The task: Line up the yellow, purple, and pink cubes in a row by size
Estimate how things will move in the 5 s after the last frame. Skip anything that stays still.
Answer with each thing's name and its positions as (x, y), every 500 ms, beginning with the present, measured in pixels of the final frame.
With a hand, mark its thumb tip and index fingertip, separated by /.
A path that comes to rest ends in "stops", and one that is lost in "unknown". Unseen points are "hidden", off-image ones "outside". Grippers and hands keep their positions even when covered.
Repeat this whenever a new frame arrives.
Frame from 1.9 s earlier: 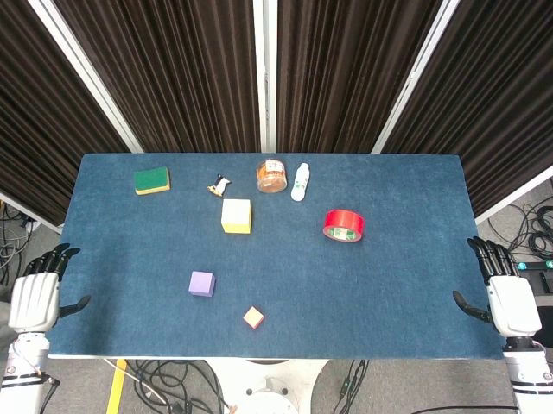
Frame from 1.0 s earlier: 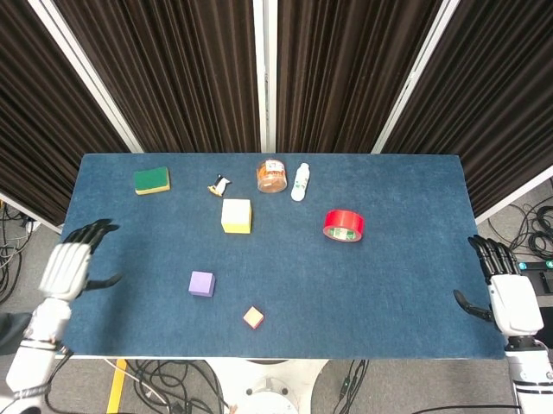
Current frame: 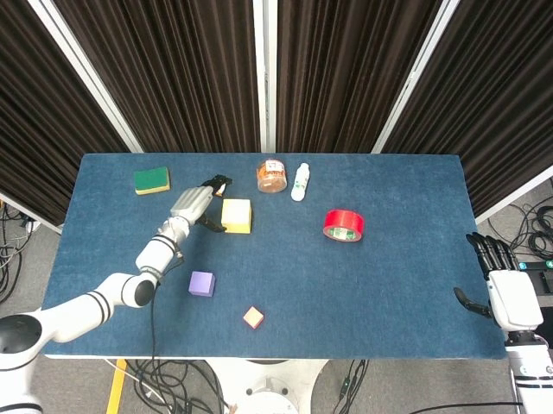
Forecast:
yellow cube: (237, 216) (237, 216) (244, 221) (252, 230) (259, 241) stops
purple cube: (202, 284) (202, 284) (202, 284) (202, 284) hidden hidden (202, 284) (202, 284) (202, 284) (204, 284) (237, 286)
left robot hand: (226, 229)/(231, 181) (233, 234)/(241, 190) (244, 236)/(249, 198) (254, 243)/(257, 209) (259, 254)/(266, 214) (244, 262)/(265, 219) (211, 278)/(241, 249) (195, 289)/(220, 272) (197, 291)/(219, 278) (199, 292)/(220, 279) (232, 292)/(253, 279)
right robot hand: (455, 288)/(467, 235) (457, 288)/(470, 235) (458, 288)/(471, 235) (460, 289)/(473, 236) (463, 292)/(477, 239) (462, 292)/(475, 239) (460, 293)/(473, 240) stops

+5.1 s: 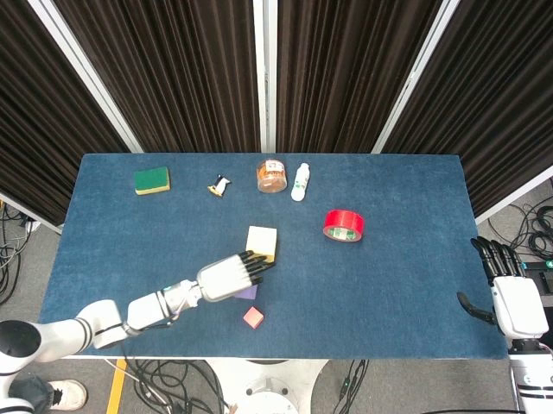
purple cube: (245, 286) (262, 275) (259, 270) (259, 269) (259, 269) (259, 268) hidden hidden hidden (259, 260) (259, 260)
left robot hand: (240, 292)/(262, 279) (259, 282)/(284, 270) (256, 277)/(281, 265) (255, 276)/(280, 264) (255, 276)/(281, 263) (259, 277)/(290, 262) (267, 279)/(306, 263) (266, 276)/(303, 257) (264, 272)/(303, 254) (232, 262)/(260, 225) (156, 248)/(161, 198)
right robot hand: (458, 292)/(471, 239) (464, 293)/(479, 240) (464, 294)/(480, 240) (465, 294)/(480, 241) (466, 294)/(481, 241) (467, 295)/(483, 242) (468, 297)/(485, 243) (470, 297)/(487, 243) (471, 298)/(487, 244) (441, 299)/(444, 247) (342, 315)/(314, 287)

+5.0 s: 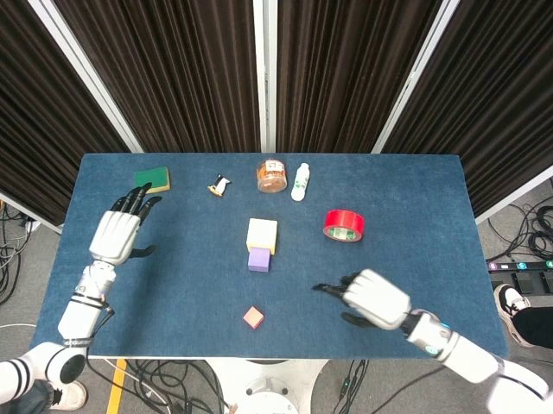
pink cube: (253, 317) (253, 317) (253, 317) (252, 317) (250, 317) (255, 291) hidden hidden (254, 279) (254, 279) hidden
left robot hand: (156, 248)/(161, 198) (143, 252)/(145, 202) (138, 255)/(139, 204) (136, 256)/(135, 207) (132, 258)/(130, 207) (130, 260)/(129, 209) (129, 260)/(128, 210) (128, 261)/(126, 211) (127, 261)/(125, 211) (126, 262)/(123, 211) (124, 263)/(120, 213)
right robot hand: (342, 315)/(314, 287) (274, 322)/(256, 311) (261, 318)/(238, 310) (257, 317)/(232, 310) (255, 315)/(232, 309) (260, 291)/(238, 285) (261, 283)/(239, 278) (260, 279)/(238, 274) (261, 278)/(233, 270) (262, 276)/(225, 265) (258, 282)/(219, 270)

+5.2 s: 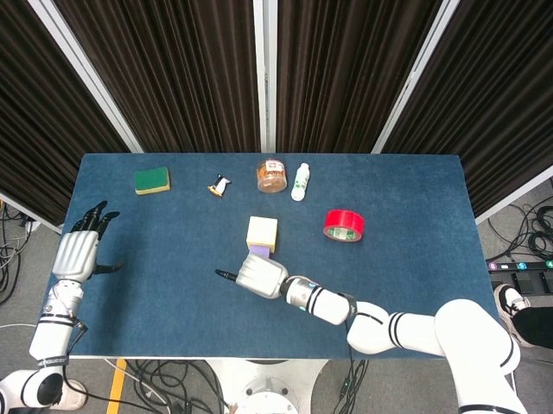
right robot hand: (256, 284)/(216, 272) (249, 282)/(209, 271) (242, 281)/(200, 269) (244, 283)/(209, 275) (249, 283)/(225, 278) (254, 280)/(233, 274) (257, 279)/(239, 272) (255, 277)/(228, 264) (254, 277)/(218, 258) (250, 280)/(215, 262) (248, 280)/(213, 264)

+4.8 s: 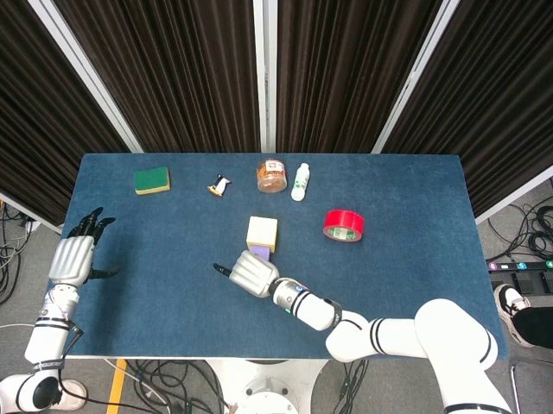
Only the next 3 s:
left robot hand: (119, 268)/(115, 219) (118, 269)/(113, 220) (117, 270)/(112, 220) (117, 270)/(111, 221) (113, 271)/(108, 221) (101, 274)/(94, 223) (93, 279)/(85, 229)
right robot hand: (249, 281)/(214, 265) (246, 279)/(211, 263) (245, 279)/(210, 264) (242, 280)/(206, 264) (251, 277)/(217, 257) (317, 264)/(292, 228) (419, 273)/(417, 222)

